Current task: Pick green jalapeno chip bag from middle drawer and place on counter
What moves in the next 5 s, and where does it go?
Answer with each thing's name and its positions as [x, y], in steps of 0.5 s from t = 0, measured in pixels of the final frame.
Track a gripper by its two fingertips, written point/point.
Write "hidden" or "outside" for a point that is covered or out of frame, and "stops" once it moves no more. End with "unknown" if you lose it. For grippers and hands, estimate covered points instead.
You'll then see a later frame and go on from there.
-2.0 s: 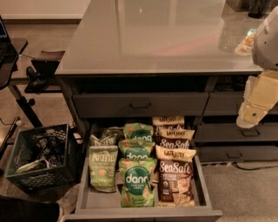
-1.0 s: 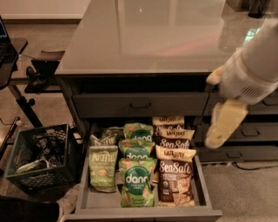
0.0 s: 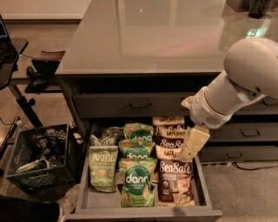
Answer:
robot gripper: [184, 160]/[182, 103] [162, 173]/[164, 117] [145, 176]/[149, 125] [134, 175]/[140, 129] [132, 176]/[139, 130] [125, 175]/[133, 130] [117, 172]/[125, 127] [112, 169]/[117, 129] [110, 166]/[115, 131] [108, 163]/[112, 133] [107, 162]/[111, 134]

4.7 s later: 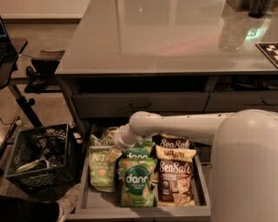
green Kettle jalapeno chip bag: [103, 169] [103, 169] [103, 169] [103, 169] [103, 169] [102, 170] [103, 170] [104, 170] [104, 170] [105, 169] [109, 164]
robot gripper: [107, 162]/[111, 133] [107, 163]/[111, 135] [108, 164]/[112, 137] [108, 164]/[113, 139] [109, 165]/[113, 140] [110, 165]/[114, 144] [110, 162]/[112, 150] [110, 160]/[111, 155] [110, 160]/[111, 156] [111, 160]/[112, 155] [116, 158]/[116, 153]

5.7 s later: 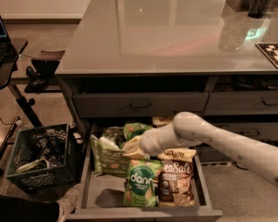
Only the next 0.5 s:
green Kettle jalapeno chip bag: [115, 158] [129, 152]
robot gripper: [122, 155]/[122, 150] [139, 147]/[138, 143]

